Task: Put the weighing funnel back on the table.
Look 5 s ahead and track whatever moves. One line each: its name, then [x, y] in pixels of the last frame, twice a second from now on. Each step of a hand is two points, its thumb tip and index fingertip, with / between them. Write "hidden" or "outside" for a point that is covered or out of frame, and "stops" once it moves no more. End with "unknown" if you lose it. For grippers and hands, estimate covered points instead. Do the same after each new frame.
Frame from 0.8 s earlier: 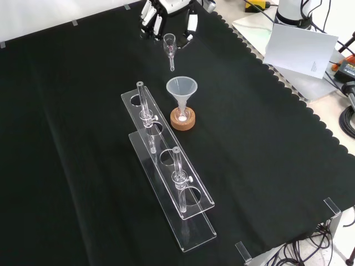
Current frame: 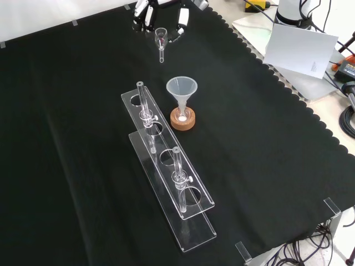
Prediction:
glass weighing funnel: [161, 42] [152, 48] [143, 52] [137, 54] [135, 68] [134, 81] [135, 88] [136, 94] [136, 97] stops
five-fingered robot hand: [169, 42]/[152, 37] [160, 47]/[143, 43] [151, 51]/[134, 48] [144, 54]/[128, 50] [143, 67]/[127, 64] [141, 80]/[125, 78] [143, 85]/[126, 84] [145, 91]/[128, 91] [145, 94]/[128, 94] [146, 94]/[129, 95] [148, 93]/[123, 92]

